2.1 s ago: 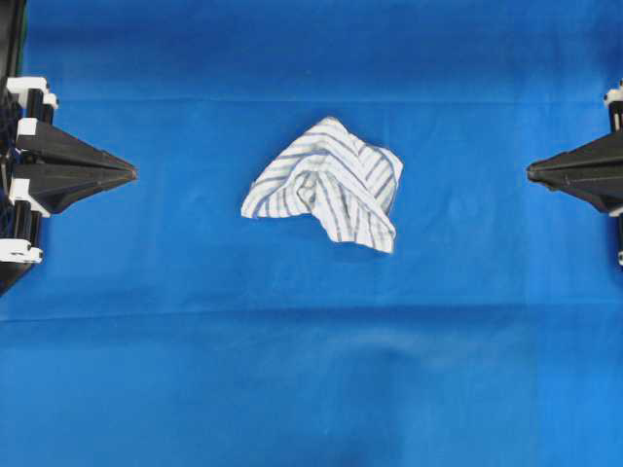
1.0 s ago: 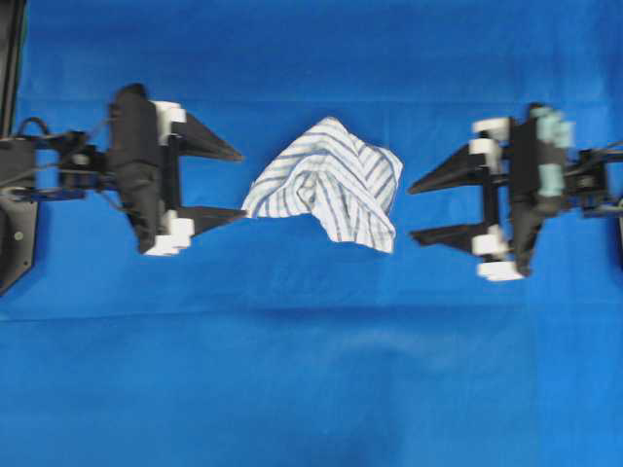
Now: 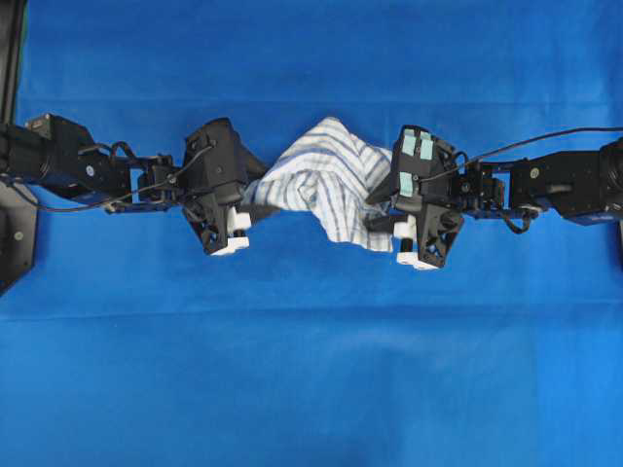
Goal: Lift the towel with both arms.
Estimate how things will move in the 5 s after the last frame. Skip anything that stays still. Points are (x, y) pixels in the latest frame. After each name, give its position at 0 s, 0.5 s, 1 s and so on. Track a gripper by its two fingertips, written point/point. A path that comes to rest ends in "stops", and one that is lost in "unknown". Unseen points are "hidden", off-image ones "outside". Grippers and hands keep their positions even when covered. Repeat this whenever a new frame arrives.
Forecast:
blue-striped white towel: (328, 184) (329, 189) (333, 182) (306, 136) (304, 83) (304, 111) (310, 224) stops
robot's left gripper: (274, 185)/(278, 218) (276, 199)/(276, 205) (267, 164)/(268, 171) (235, 102)/(236, 112) (207, 33)/(208, 46) (214, 7)/(216, 81) (224, 21)/(227, 128) (261, 122)/(264, 201) (266, 179)/(268, 242) (274, 203)/(273, 261) (277, 227)/(277, 245)
robot's right gripper: (366, 234)/(371, 191) (370, 218)/(372, 201) (371, 186)/(374, 165) (399, 112)/(402, 84) (424, 44)/(428, 9) (417, 60)/(423, 8) (405, 111)/(416, 13) (381, 195)/(392, 125) (353, 252)/(361, 193) (347, 265)/(353, 211) (344, 246)/(347, 222)

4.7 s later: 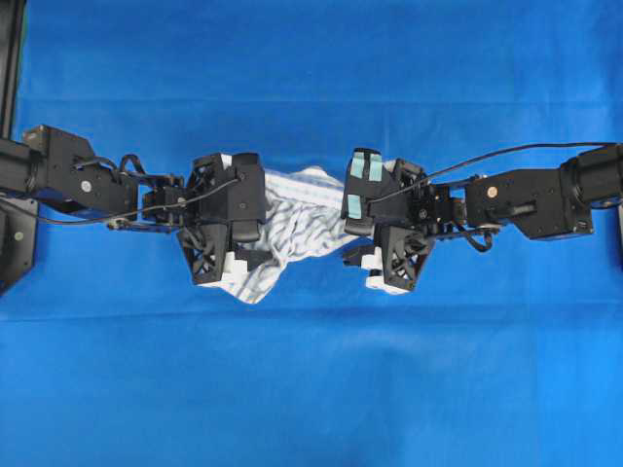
blue-striped white towel: (310, 224) (310, 223) (306, 216) (289, 188) (288, 132) (287, 107) (298, 152) (304, 187) (305, 201) stops
robot's left gripper: (275, 205)/(275, 262) (276, 233)/(276, 240) (269, 222)/(269, 230) (239, 173)/(238, 183) (226, 107)/(226, 119) (217, 76)/(217, 89) (218, 36)/(217, 128) (240, 80)/(238, 176) (271, 147)/(270, 222) (298, 196)/(295, 258) (299, 207)/(299, 263)
robot's right gripper: (343, 266)/(350, 213) (344, 243)/(347, 224) (337, 231)/(340, 212) (354, 172)/(358, 147) (370, 92)/(376, 61) (374, 68)/(381, 34) (371, 93)/(383, 20) (373, 142)/(389, 54) (377, 206)/(390, 140) (378, 230)/(391, 175) (378, 243)/(390, 191)

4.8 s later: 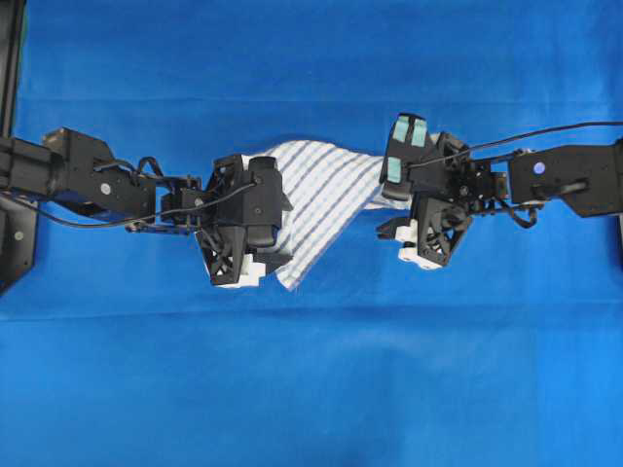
blue-striped white towel: (305, 203) (307, 200) (309, 197) (301, 169) (292, 140) (286, 120) (285, 124) (296, 185) (305, 231) stops
robot's left gripper: (298, 204)/(296, 263) (298, 225)/(298, 246) (291, 230)/(291, 235) (263, 190)/(263, 197) (224, 138)/(224, 146) (189, 82)/(189, 92) (188, 70)/(187, 81) (191, 19)/(188, 132) (218, 57)/(216, 155) (254, 137)/(254, 210) (264, 188)/(265, 248)
robot's right gripper: (377, 239)/(389, 187) (379, 222)/(386, 195) (379, 216)/(383, 200) (376, 174)/(381, 155) (375, 112)/(382, 88) (384, 64)/(391, 34) (388, 63)/(394, 32) (382, 103)/outside (379, 130)/(396, 37) (381, 203)/(395, 135) (377, 244)/(387, 185)

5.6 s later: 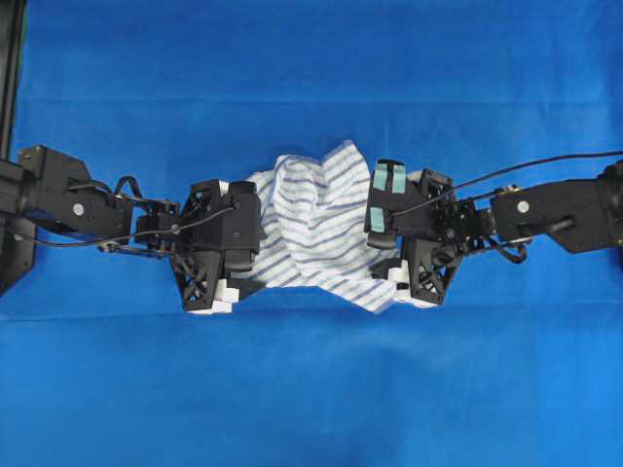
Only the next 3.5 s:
blue-striped white towel: (305, 231) (308, 229) (311, 225) (308, 193) (300, 141) (296, 103) (309, 121) (317, 132)
robot's left gripper: (271, 234)/(268, 291) (272, 251)/(271, 278) (272, 243)/(272, 249) (258, 190)/(258, 197) (232, 116)/(232, 125) (207, 57)/(207, 67) (206, 42)/(207, 55) outside/(207, 102)
robot's right gripper: (371, 279)/(378, 225) (372, 267)/(376, 240) (366, 252)/(369, 230) (377, 195)/(382, 168) (398, 110)/(405, 76) (426, 64)/(435, 25) (430, 67)/(439, 27) (421, 99)/outside

